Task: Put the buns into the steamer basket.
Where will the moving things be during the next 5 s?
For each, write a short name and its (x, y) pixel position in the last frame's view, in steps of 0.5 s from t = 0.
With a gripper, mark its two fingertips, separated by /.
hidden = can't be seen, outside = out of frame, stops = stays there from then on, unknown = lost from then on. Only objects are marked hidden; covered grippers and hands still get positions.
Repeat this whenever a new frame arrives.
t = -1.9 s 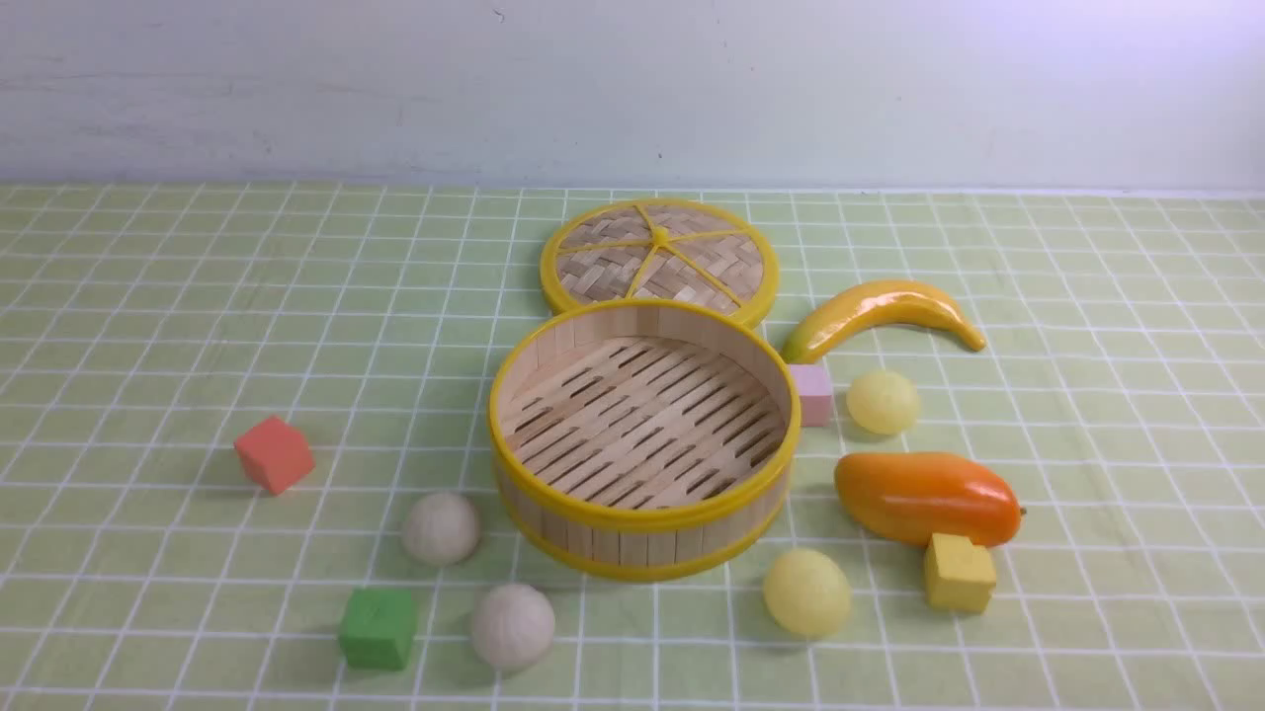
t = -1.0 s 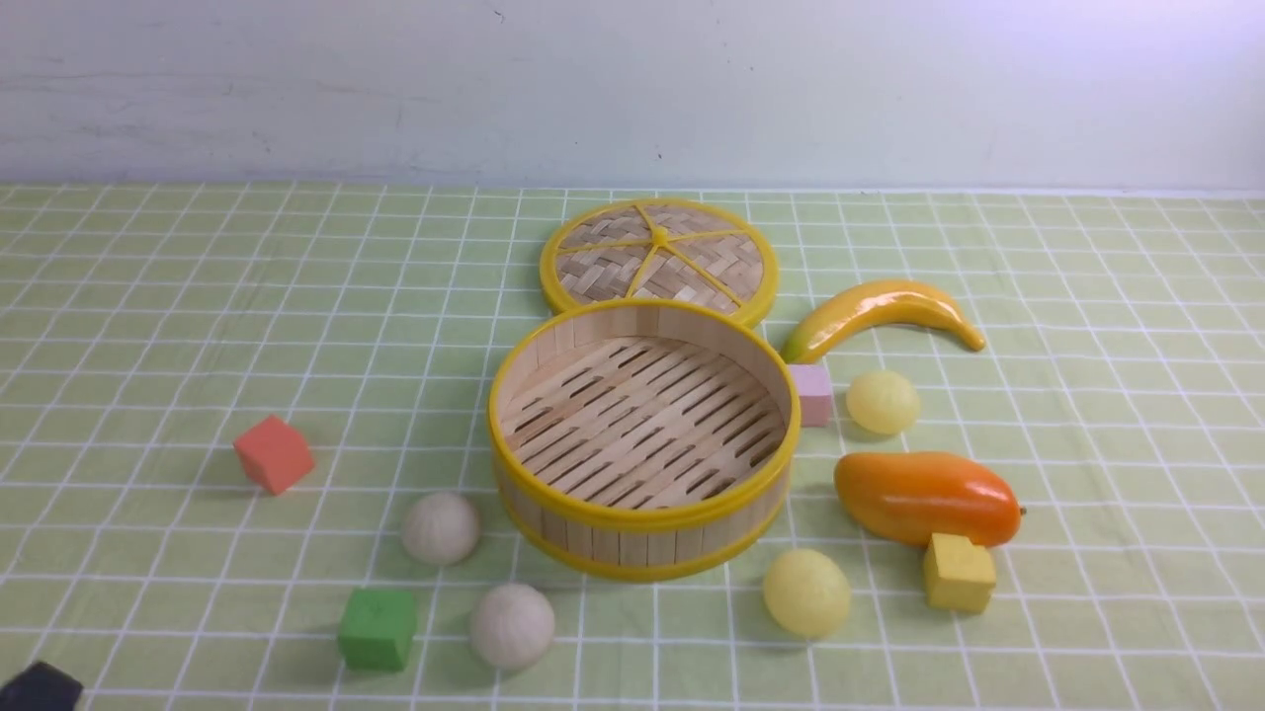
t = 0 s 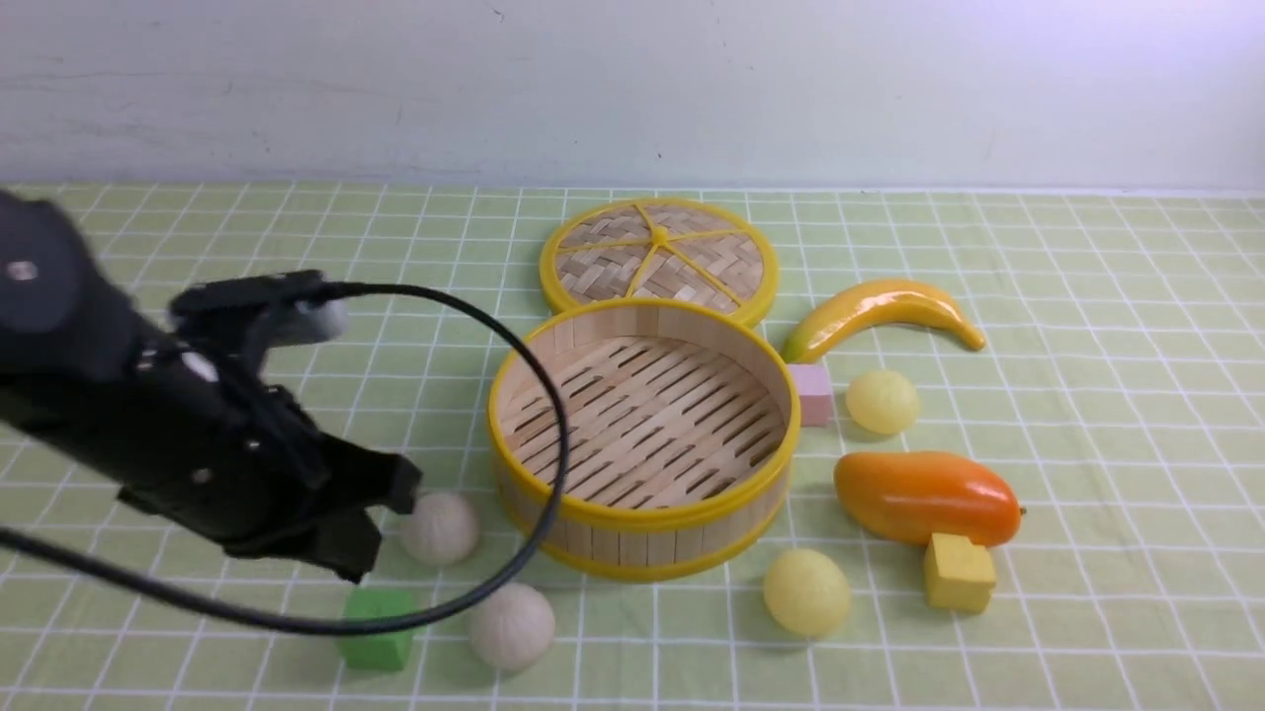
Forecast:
white bun: (441, 527) (441, 527) (437, 530) (447, 521) (515, 458) (553, 420) (551, 419) hidden hidden (551, 419) (551, 419)
white bun: (512, 624) (512, 624) (512, 624) (512, 624) (512, 624) (512, 624) (512, 624) (510, 630) (566, 539) (624, 449) (623, 456)
robot's left gripper: (363, 528)/(363, 528) (429, 482)/(440, 484) (429, 477)/(469, 486) (461, 459)/(462, 459) (571, 377)/(577, 378) (519, 313)/(575, 320) (512, 575)/(525, 581) (515, 585)/(552, 601) (596, 435)/(597, 436) (624, 420)/(656, 434) (551, 298)/(572, 303)

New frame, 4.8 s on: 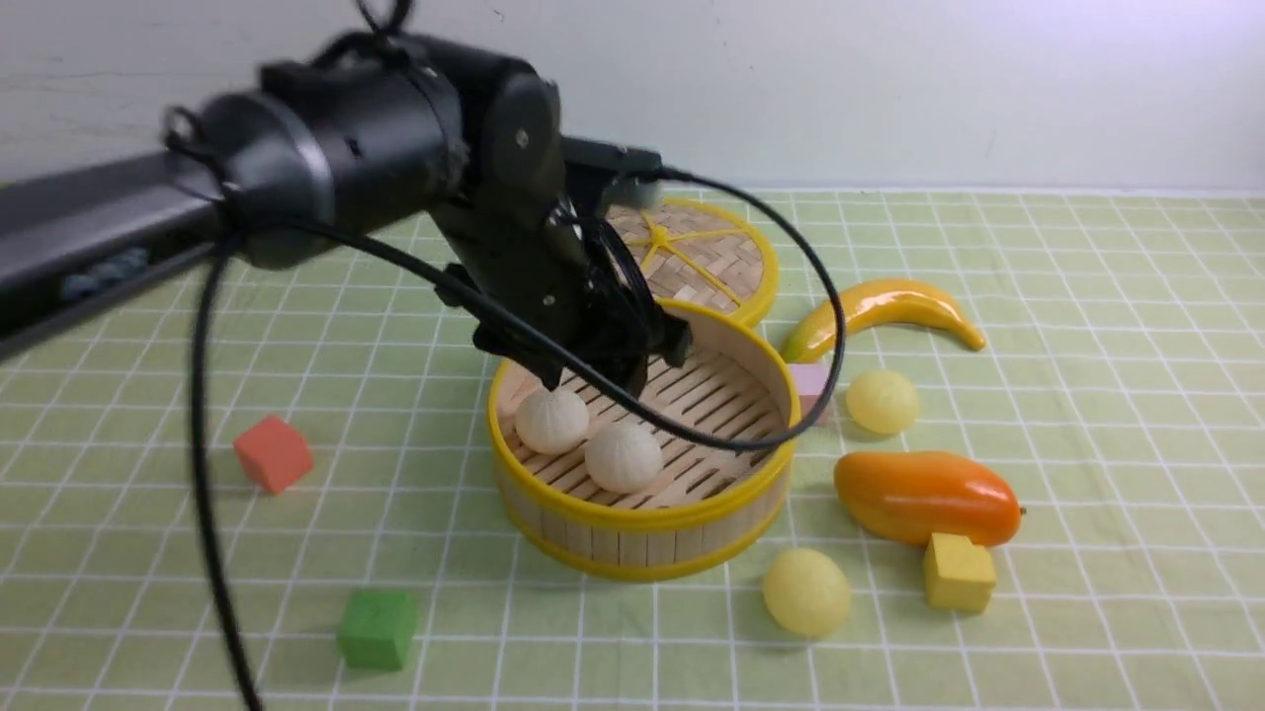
yellow bun: (806, 592) (806, 592) (806, 592) (806, 592) (806, 592) (806, 592) (808, 594) (773, 539) (738, 484) (709, 440) (708, 435)
robot's left gripper: (583, 340)/(655, 361) (386, 412)/(386, 412) (152, 649)/(152, 649) outside outside stops
robot's right gripper: outside outside outside (1249, 623)/outside (912, 609)/(950, 604) (791, 557)/(833, 548) (777, 580)/(819, 570) (817, 555)/(820, 554) (704, 398)/(711, 397) (680, 397)/(738, 389) (895, 370)/(945, 368)

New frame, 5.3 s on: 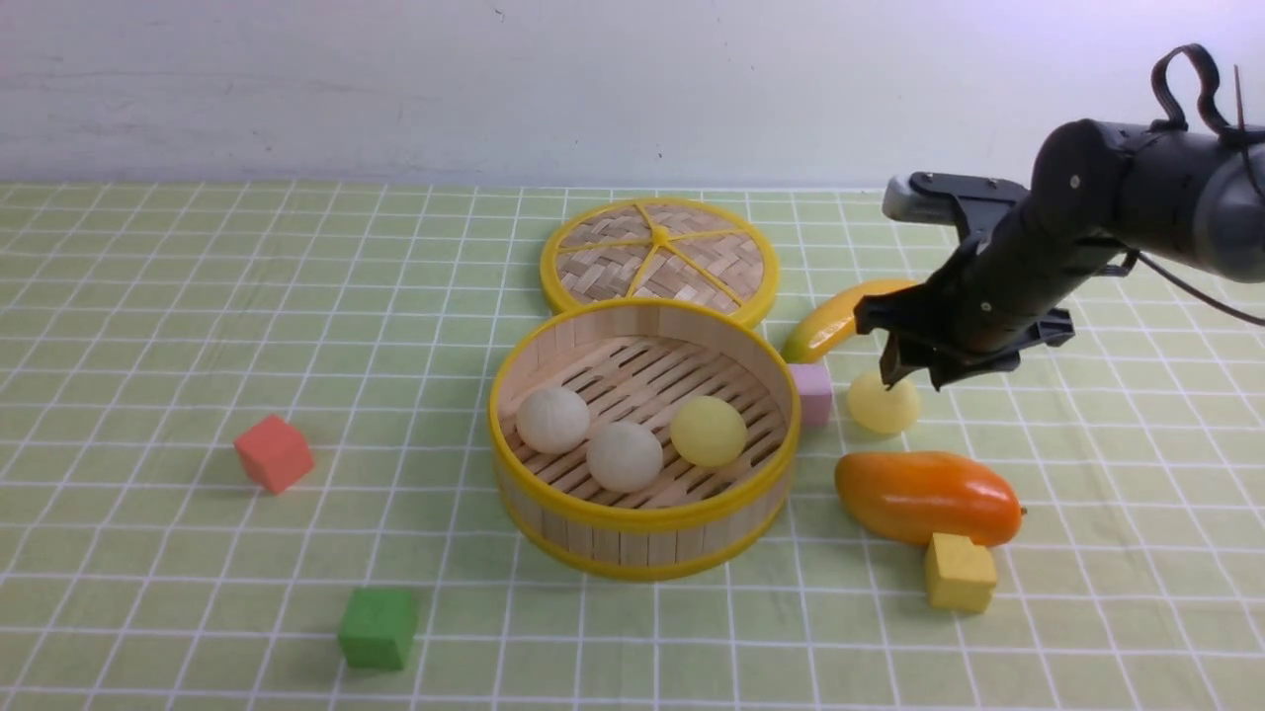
yellow bun: (882, 403) (882, 403) (885, 401) (905, 357) (706, 316) (648, 375) stops
robot's right gripper: (879, 377)/(924, 379) (870, 390)/(907, 391) (894, 391)/(895, 391) (902, 337)/(904, 337) (710, 287)/(711, 286) (630, 361)/(664, 353) (824, 321)/(838, 319) (1236, 365)/(1236, 365) outside outside outside

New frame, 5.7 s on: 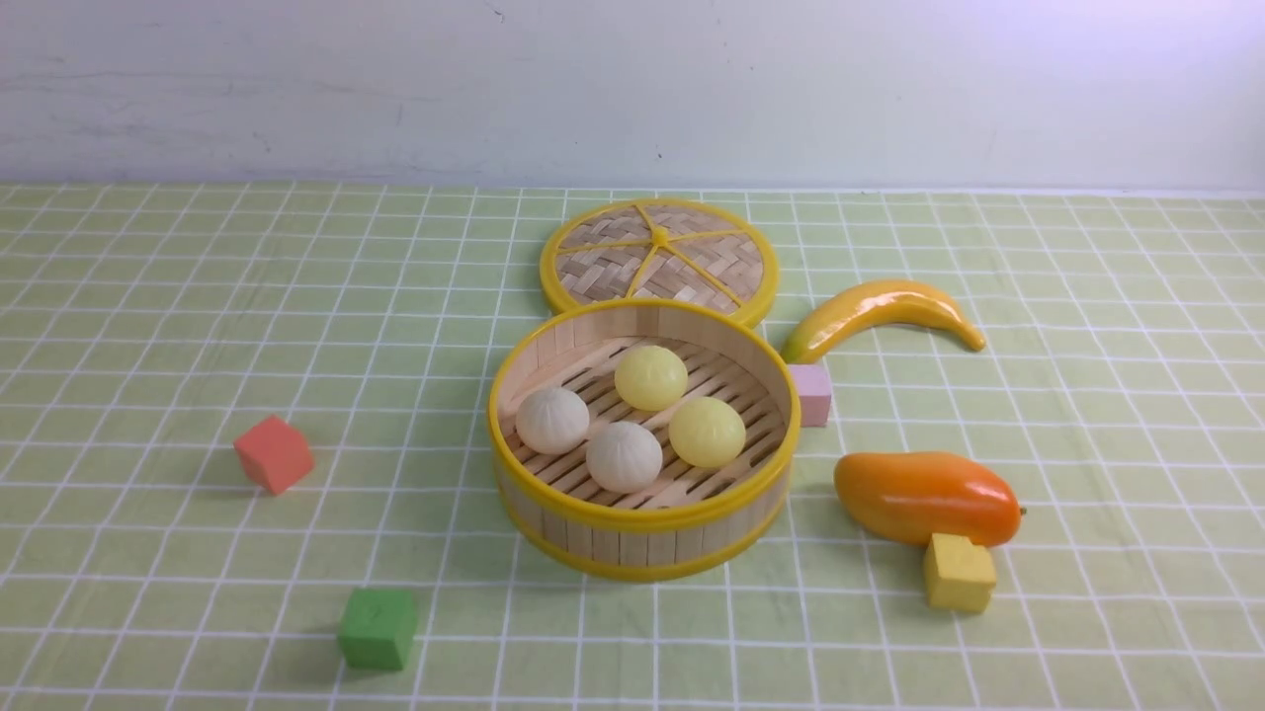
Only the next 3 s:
robot's left gripper: outside outside (151, 686)/(184, 704) outside outside stops

